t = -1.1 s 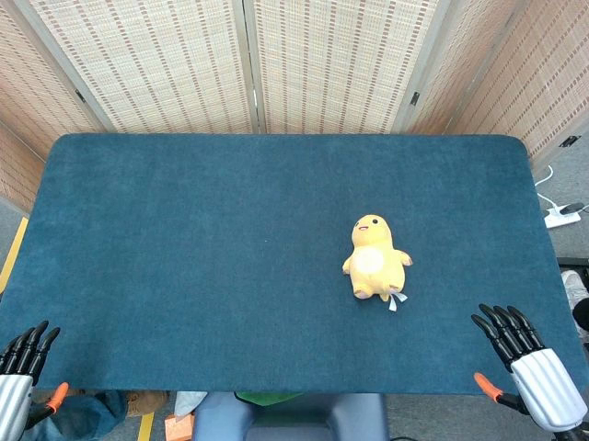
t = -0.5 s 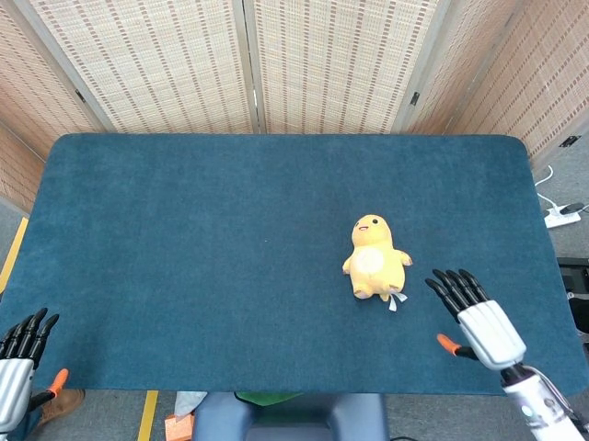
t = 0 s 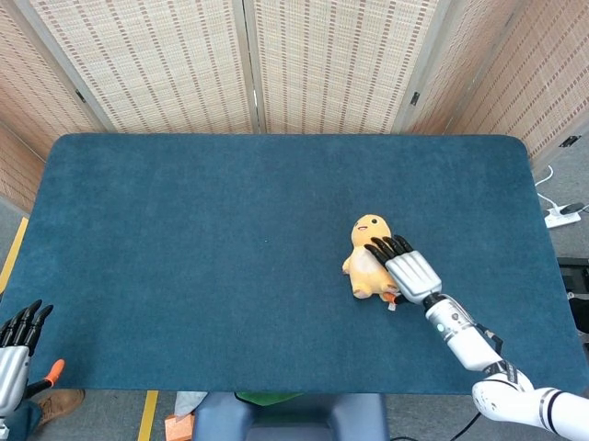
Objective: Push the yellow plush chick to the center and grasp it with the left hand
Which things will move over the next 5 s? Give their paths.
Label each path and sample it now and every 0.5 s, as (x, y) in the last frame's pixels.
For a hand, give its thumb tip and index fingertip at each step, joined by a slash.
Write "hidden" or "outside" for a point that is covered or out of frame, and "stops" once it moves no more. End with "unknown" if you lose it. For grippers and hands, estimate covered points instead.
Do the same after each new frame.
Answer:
yellow plush chick: (375, 258) (351, 268) (271, 298) (257, 309) (258, 311) (258, 311) (256, 309) (246, 307) (208, 308) (156, 309) (138, 317)
left robot hand: (62, 361)/(52, 306) (56, 360)/(45, 305) (55, 362)/(44, 307) (57, 363)/(45, 307) (108, 363)/(108, 310) (211, 360)/(237, 314) (270, 354)/(303, 313) (254, 339)/(281, 306) (213, 339)/(234, 319) (159, 345)/(180, 318) (143, 352)/(163, 306)
right robot hand: (385, 295)/(365, 245) (361, 293)/(345, 265) (286, 323)/(264, 299) (276, 341)/(242, 301) (354, 345)/(326, 292) (464, 351)/(461, 288) (494, 363)/(494, 297) (490, 377)/(484, 310) (479, 387)/(469, 320) (462, 397)/(448, 331) (449, 403)/(433, 339)

